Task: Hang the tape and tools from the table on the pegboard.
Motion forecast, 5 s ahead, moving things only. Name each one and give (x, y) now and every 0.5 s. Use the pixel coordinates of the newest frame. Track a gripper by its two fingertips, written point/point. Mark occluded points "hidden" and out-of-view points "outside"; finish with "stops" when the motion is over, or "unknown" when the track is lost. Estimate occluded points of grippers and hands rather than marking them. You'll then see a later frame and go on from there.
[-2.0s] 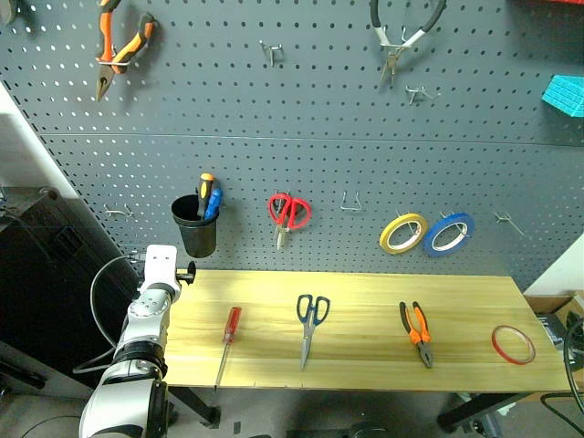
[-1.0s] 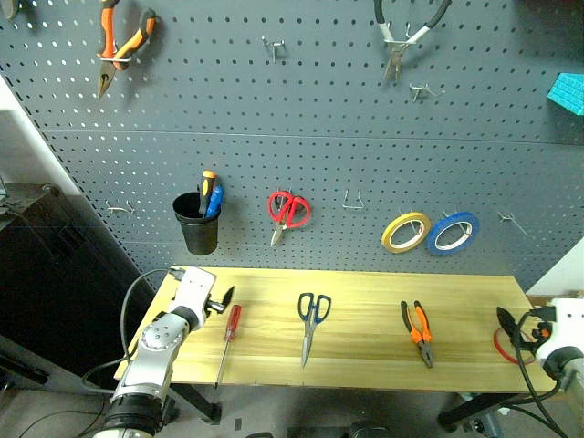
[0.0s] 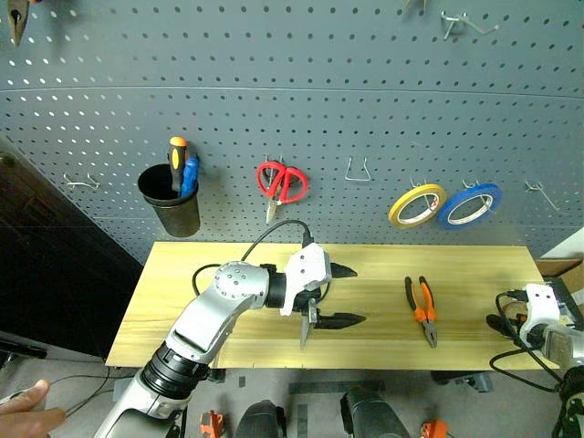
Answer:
red tape roll: (516, 322) (519, 323) (536, 291) (565, 208) (545, 204) (528, 201) (524, 202) (517, 203) (516, 207) (520, 207) (525, 208)
orange and black pliers: (423, 311) (425, 312) (427, 313) (423, 311) (419, 308) (417, 306) (419, 306) (414, 307) (403, 276) (383, 194) (362, 111)
left gripper: (358, 275)/(367, 318) (364, 279)/(371, 325) (379, 265)/(388, 313) (401, 233)/(416, 282) (402, 232)/(417, 281) (333, 254)/(339, 293) (326, 264)/(328, 305) (326, 269)/(327, 310) (318, 263)/(324, 301) (304, 241)/(320, 275) (290, 220)/(316, 250)
right gripper: (486, 318)/(526, 309) (496, 320)/(516, 314) (513, 289)/(520, 287) (535, 215)/(546, 214) (526, 206)/(535, 203) (439, 296)/(479, 290) (403, 276)/(435, 275) (401, 282)/(428, 280) (391, 255)/(417, 251) (366, 180)/(401, 172) (341, 106)/(384, 92)

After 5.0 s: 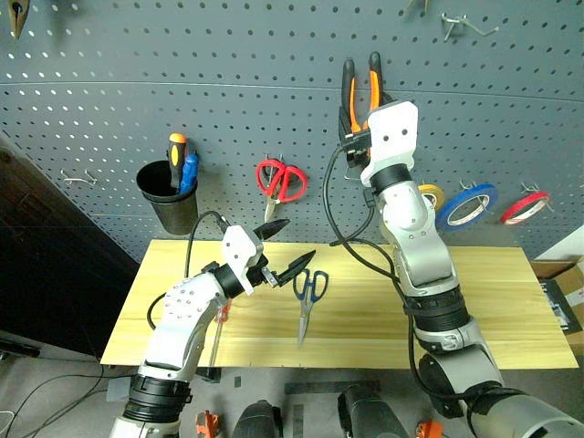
red tape roll: (525, 208) (523, 206) (520, 204) (526, 207) (533, 209) (536, 212) (538, 215) (544, 218) (547, 219) (542, 217) (547, 217)
orange and black pliers: (362, 111) (359, 121) (355, 122) (357, 151) (360, 162) (364, 163) (369, 163) stops
blue-handled scissors: (308, 302) (306, 302) (305, 301) (308, 299) (311, 299) (313, 300) (316, 301) (318, 301) (318, 301) (318, 294) (288, 281)
red-handled screwdriver: (219, 322) (218, 322) (217, 322) (222, 319) (224, 318) (227, 316) (230, 314) stops
left gripper: (290, 220)/(316, 250) (289, 210)/(316, 239) (287, 198)/(315, 227) (285, 197)/(314, 226) (291, 213)/(318, 238) (297, 246)/(322, 265) (303, 279)/(326, 292) (310, 305)/(329, 312) (315, 305)/(326, 309) (311, 298)/(318, 302) (278, 283)/(285, 287)
right gripper: (341, 106)/(384, 92) (338, 115)/(380, 101) (334, 117)/(376, 100) (338, 147)/(376, 135) (339, 196)/(381, 189) (347, 228)/(367, 236) (356, 259)/(353, 283) (363, 286)/(343, 322) (355, 288)/(338, 329) (357, 284)/(339, 325) (362, 273)/(341, 310)

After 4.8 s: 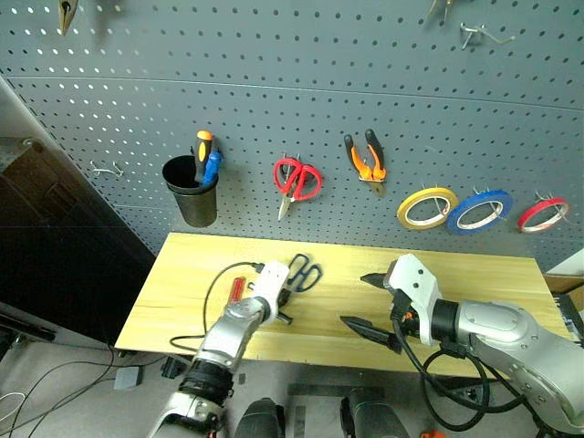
red tape roll: (543, 215) (554, 220) (552, 219) (551, 218) (550, 218) (549, 219) (548, 219) (546, 218) (546, 217) (556, 224) (556, 227)
orange and black pliers: (368, 163) (378, 166) (376, 167) (375, 168) (374, 168) (375, 168) (376, 168) (373, 167) (371, 167) (381, 169) (383, 172)
blue-handled scissors: (293, 286) (281, 273) (285, 242) (289, 212) (292, 198) (297, 195) (302, 193) (297, 192) (295, 193) (308, 193) (311, 195)
red-handled screwdriver: (229, 314) (235, 311) (234, 312) (234, 312) (234, 312) (234, 312) (234, 312) (232, 313) (232, 310) (236, 276) (218, 185)
left gripper: (283, 287)/(289, 291) (272, 276)/(278, 280) (275, 248)/(281, 252) (277, 220)/(283, 225) (267, 220)/(278, 225) (243, 250)/(265, 256) (218, 279)/(252, 286) (223, 295)/(244, 300) (232, 296)/(243, 299) (240, 255)/(251, 262) (215, 166)/(231, 172)
right gripper: (360, 278)/(339, 317) (366, 265)/(343, 300) (369, 247)/(344, 284) (372, 230)/(345, 267) (367, 229)/(340, 267) (357, 248)/(331, 285) (346, 267)/(322, 302) (342, 274)/(321, 312) (340, 257)/(319, 297) (341, 222)/(321, 268) (347, 207)/(327, 254)

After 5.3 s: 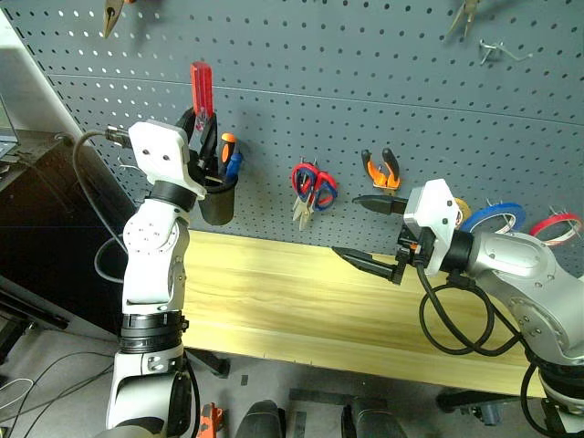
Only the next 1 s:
red tape roll: (555, 229) (552, 232) (543, 238)
orange and black pliers: (383, 174) (382, 179) (378, 186)
red-handled screwdriver: (203, 123) (223, 176) (232, 189)
left gripper: (194, 106)/(214, 112) (180, 151)/(223, 158) (215, 218)/(264, 228)
right gripper: (351, 201)/(331, 247) (369, 198)/(345, 241) (425, 214)/(389, 234)

